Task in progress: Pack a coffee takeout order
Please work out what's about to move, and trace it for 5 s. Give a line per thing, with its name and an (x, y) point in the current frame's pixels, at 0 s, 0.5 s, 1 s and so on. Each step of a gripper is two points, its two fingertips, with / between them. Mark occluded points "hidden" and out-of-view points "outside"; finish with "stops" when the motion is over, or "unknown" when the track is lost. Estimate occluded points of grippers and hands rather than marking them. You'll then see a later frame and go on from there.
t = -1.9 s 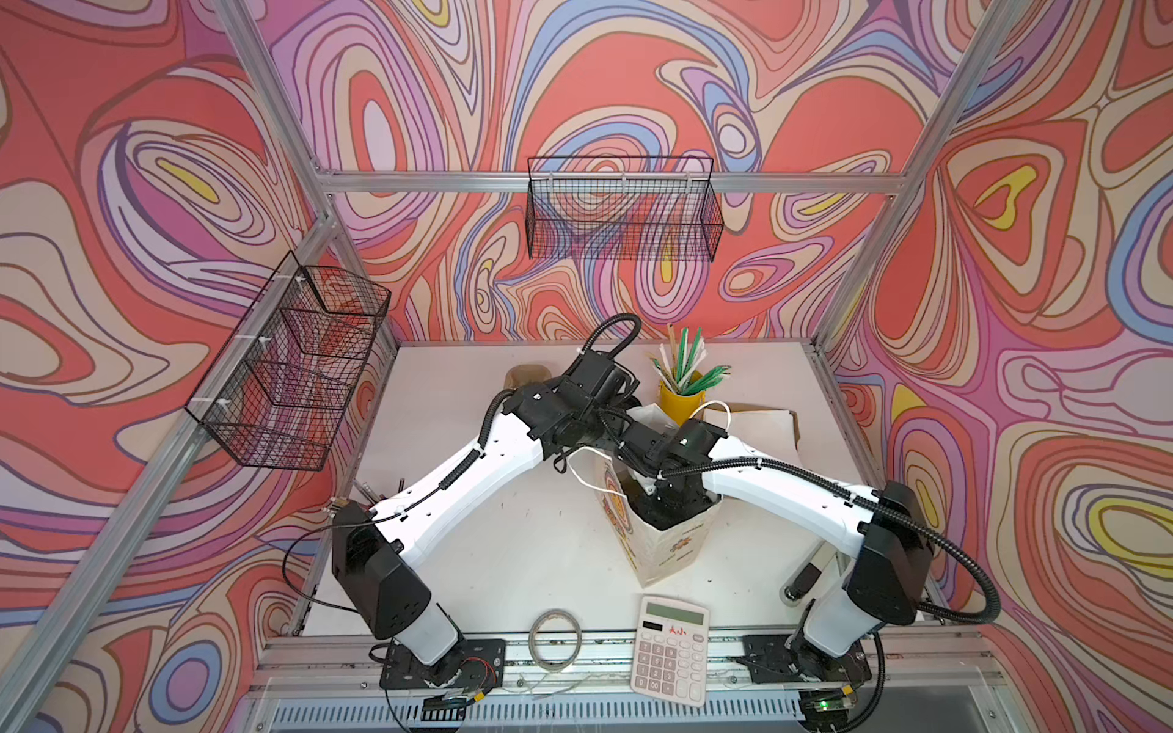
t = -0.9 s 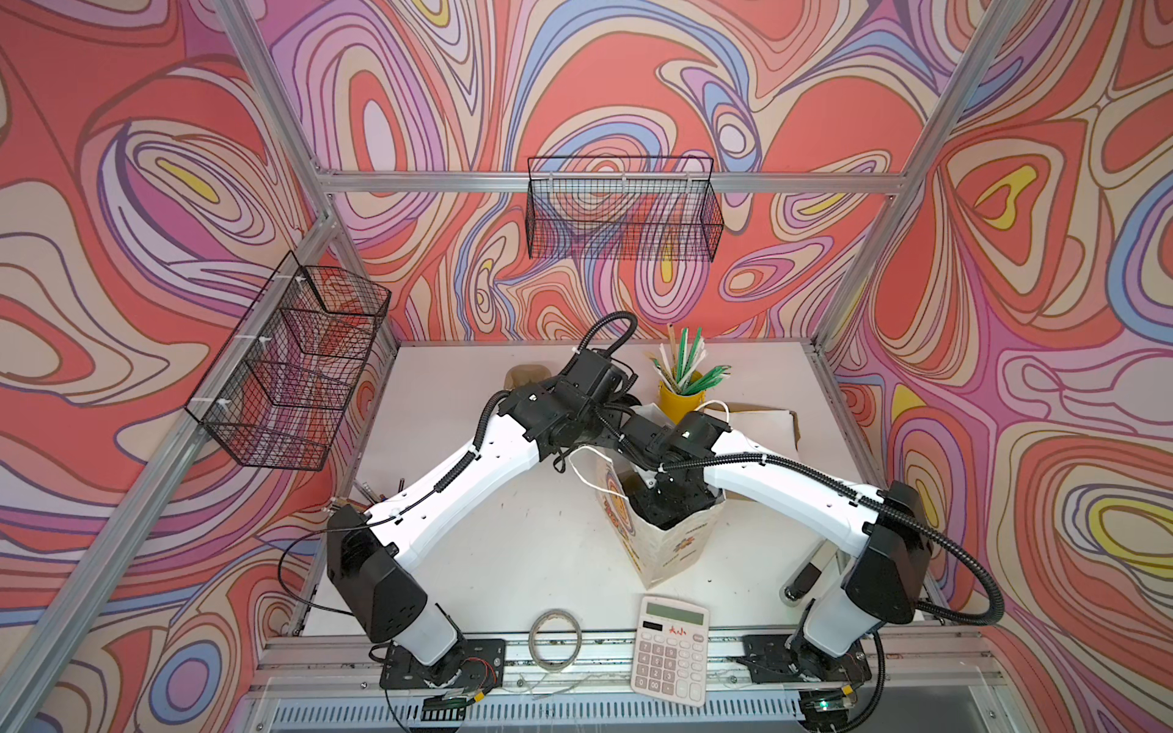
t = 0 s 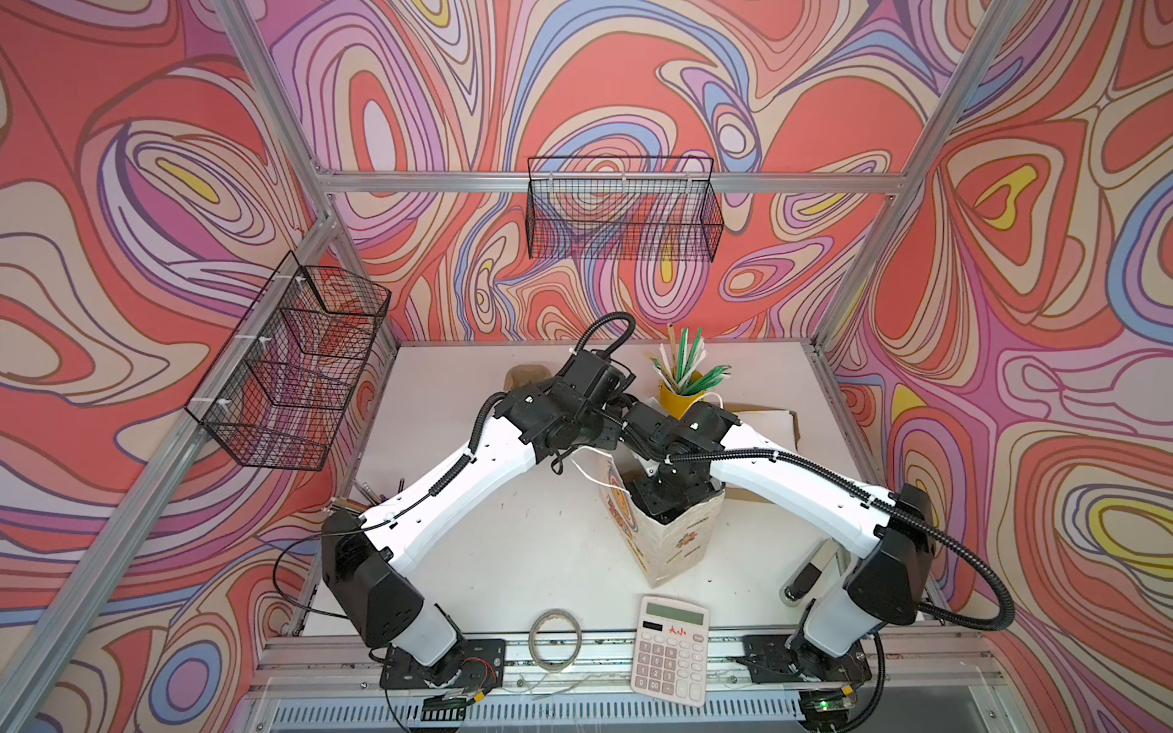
robot's left gripper: (595, 422)/(618, 427) (598, 424)/(617, 428) (604, 425)/(609, 426) (603, 431)/(604, 432) (593, 437)/(595, 437) (594, 435)/(596, 435) (597, 433)/(598, 434) (597, 434)/(611, 439) (589, 430)/(615, 437) stops
robot's right gripper: (638, 516)/(681, 498) (633, 504)/(673, 487) (632, 501)/(671, 486) (632, 506)/(668, 491) (624, 512)/(662, 494) (624, 508)/(657, 492) (626, 506)/(658, 492) (627, 511)/(656, 498) (623, 504)/(651, 491) (623, 490)/(654, 477) (624, 475)/(655, 462)

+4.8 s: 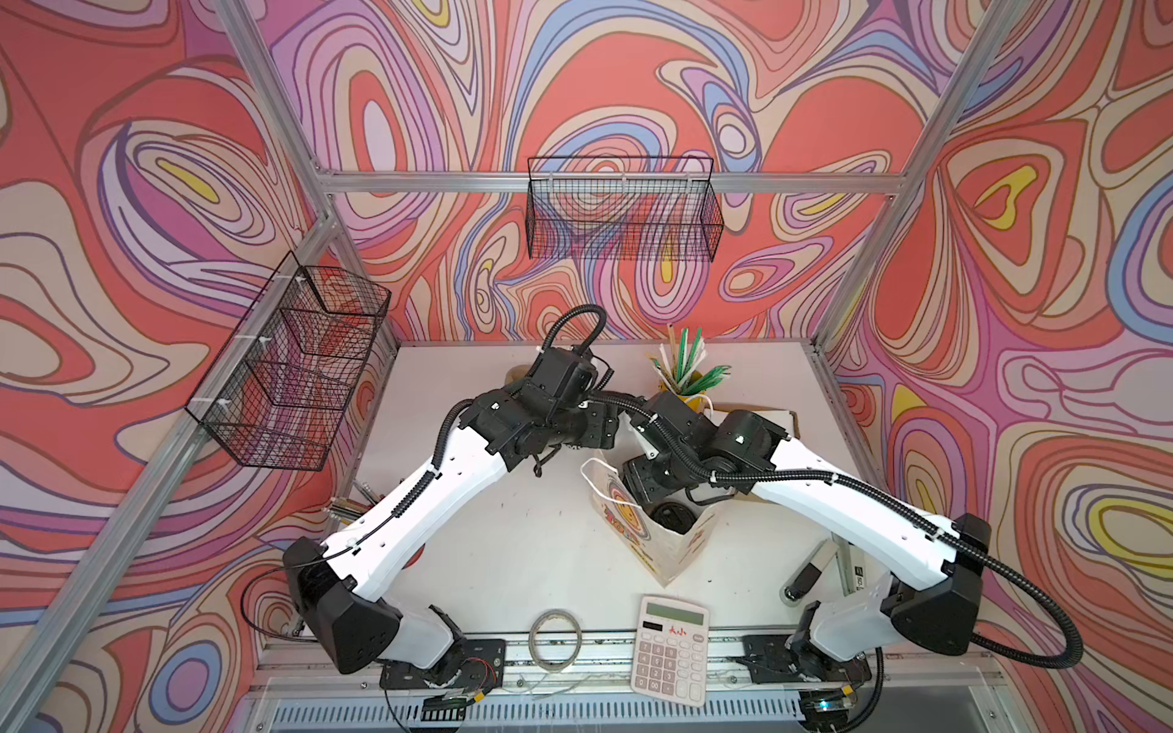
white wrapped straw: (693, 372) (693, 372) (693, 372) (693, 372) (693, 372) (693, 372) (693, 372) (703, 354) (677, 357) (632, 379) hidden
robot's left gripper: (578, 419)/(619, 424) (577, 419)/(620, 424) (547, 391)/(593, 382) (578, 360)/(619, 347) (593, 361)/(635, 350) (596, 368)/(638, 358) (595, 372)/(637, 362) (585, 367)/(629, 359) (573, 372)/(617, 368) (554, 397)/(597, 392) (559, 408)/(600, 402)
robot's right gripper: (625, 484)/(656, 471) (623, 460)/(657, 446) (623, 409)/(675, 392) (702, 327)/(747, 332) (710, 344)/(735, 349) (701, 344)/(712, 347) (702, 352)/(703, 352) (714, 321)/(714, 321) (728, 282)/(728, 282) (667, 347)/(668, 347) (682, 391)/(682, 391)

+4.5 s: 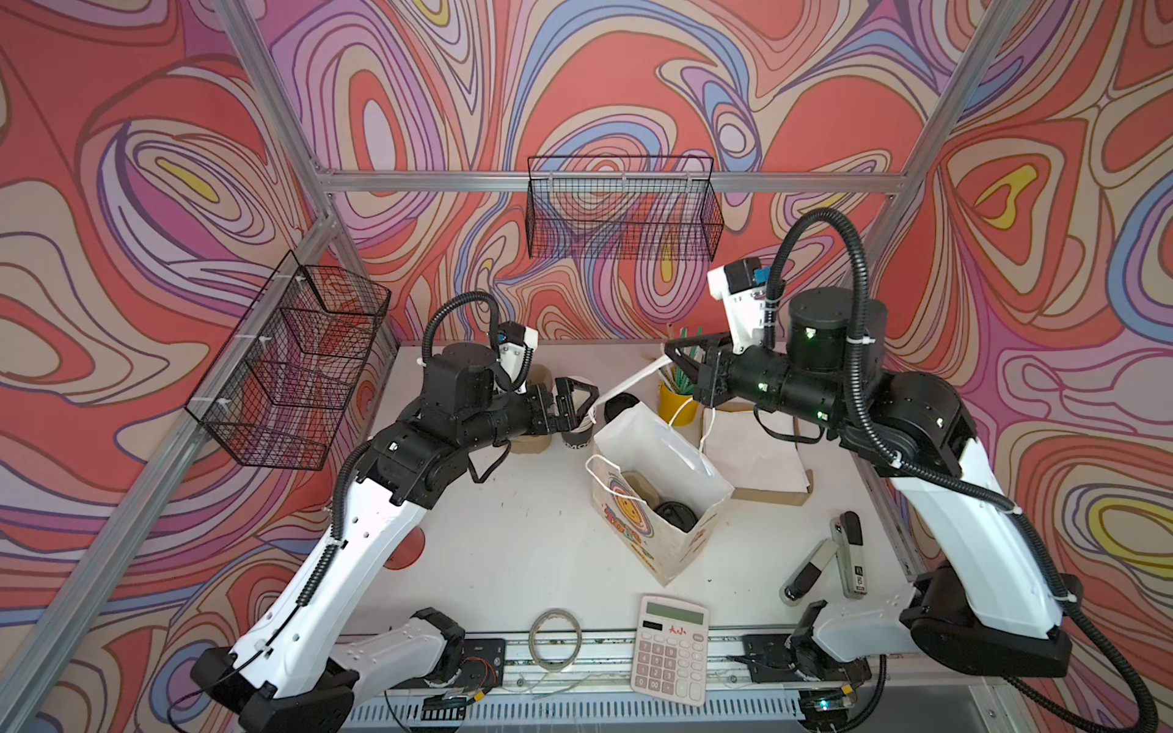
white paper napkin: (755, 451) (755, 451) (755, 451) (755, 451) (755, 451) (756, 451) (756, 452) (757, 452) (759, 437) (771, 387) (695, 378)
robot's left gripper: (554, 397)/(597, 392) (559, 408)/(600, 402) (559, 411)/(601, 404) (568, 406)/(615, 403) (586, 388)/(633, 387) (594, 391)/(640, 393) (594, 390)/(640, 392) (593, 393)/(639, 395) (593, 393)/(639, 395) (586, 389)/(632, 391) (575, 386)/(622, 389)
robot's right gripper: (667, 346)/(668, 346) (682, 391)/(682, 391) (640, 435)/(647, 433) (669, 391)/(720, 381) (757, 361)/(805, 376) (729, 409)/(766, 421) (732, 441)/(759, 449) (744, 450)/(751, 452) (755, 441)/(755, 441) (780, 385)/(780, 385) (724, 319)/(724, 319)

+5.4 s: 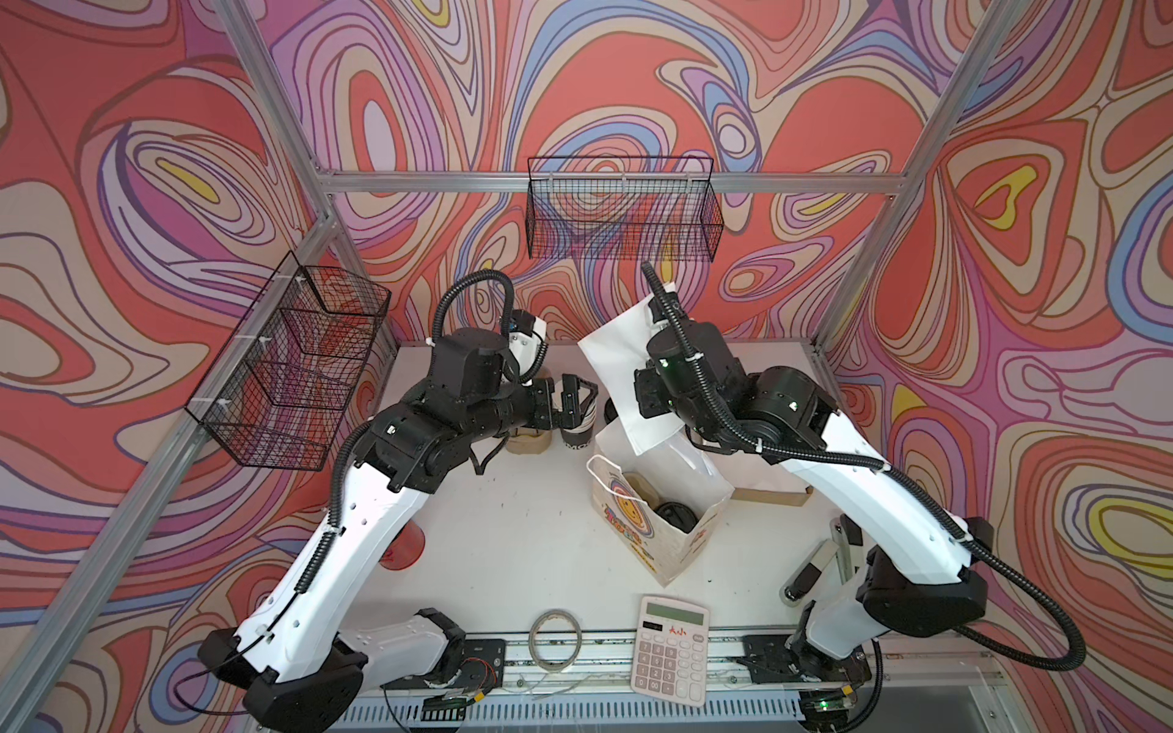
white paper napkin: (640, 372) (665, 394) (662, 449) (659, 456) (656, 463) stops
white paper napkin: (755, 451) (755, 451) (755, 451) (755, 451) (755, 451) (755, 451) (755, 451) (755, 451) (756, 451) (763, 431) (773, 398)
robot's left gripper: (548, 386)/(597, 390) (544, 399)/(593, 402) (545, 406)/(594, 408) (545, 411)/(593, 413) (559, 410)/(607, 412) (587, 396)/(635, 399) (607, 384)/(653, 388) (606, 384)/(652, 388) (602, 390)/(647, 394) stops
robot's right gripper: (651, 364)/(651, 364) (662, 392)/(662, 392) (664, 448)/(664, 448) (649, 452)/(669, 441) (633, 433)/(689, 413) (708, 349)/(760, 357) (752, 374)/(794, 392) (739, 437)/(774, 449) (745, 444)/(761, 449) (761, 437)/(761, 437) (781, 391)/(782, 391)

